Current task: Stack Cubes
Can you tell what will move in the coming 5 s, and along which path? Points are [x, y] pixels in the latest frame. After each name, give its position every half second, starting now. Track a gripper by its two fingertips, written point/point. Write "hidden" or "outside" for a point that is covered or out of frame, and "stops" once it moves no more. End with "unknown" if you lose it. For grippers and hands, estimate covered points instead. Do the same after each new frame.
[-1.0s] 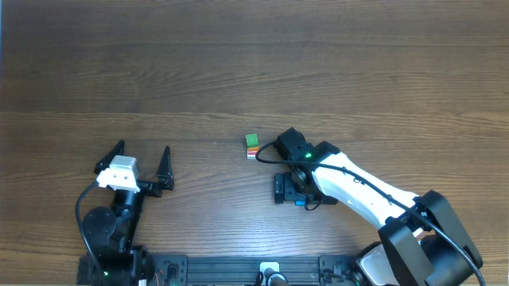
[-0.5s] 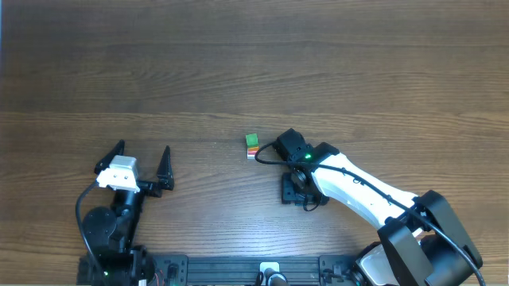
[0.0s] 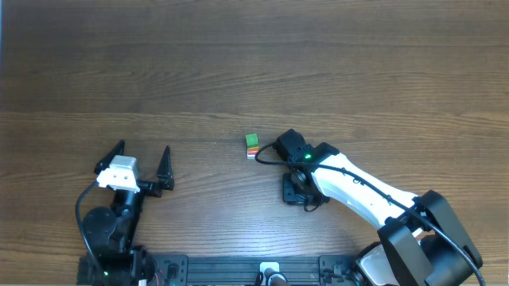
robot's right gripper: [292, 198]/[304, 198] [295, 197]/[301, 197] [282, 152]/[288, 152] [255, 138]/[262, 137] [249, 135]/[255, 134] [247, 133]/[254, 132] [248, 135]/[254, 134] stops

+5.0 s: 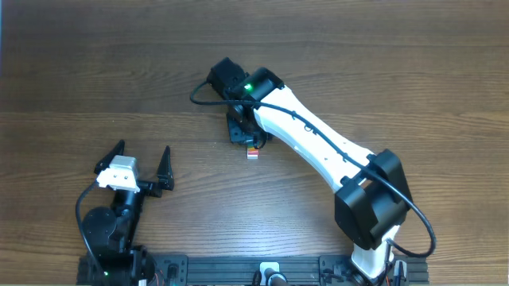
robot's right gripper: [246, 137]/[256, 135] [241, 138]/[259, 135] [230, 138]/[268, 131] [280, 62]/[322, 60] [380, 62]/[429, 70] [369, 122]/[416, 128] [350, 143]/[392, 144] stops

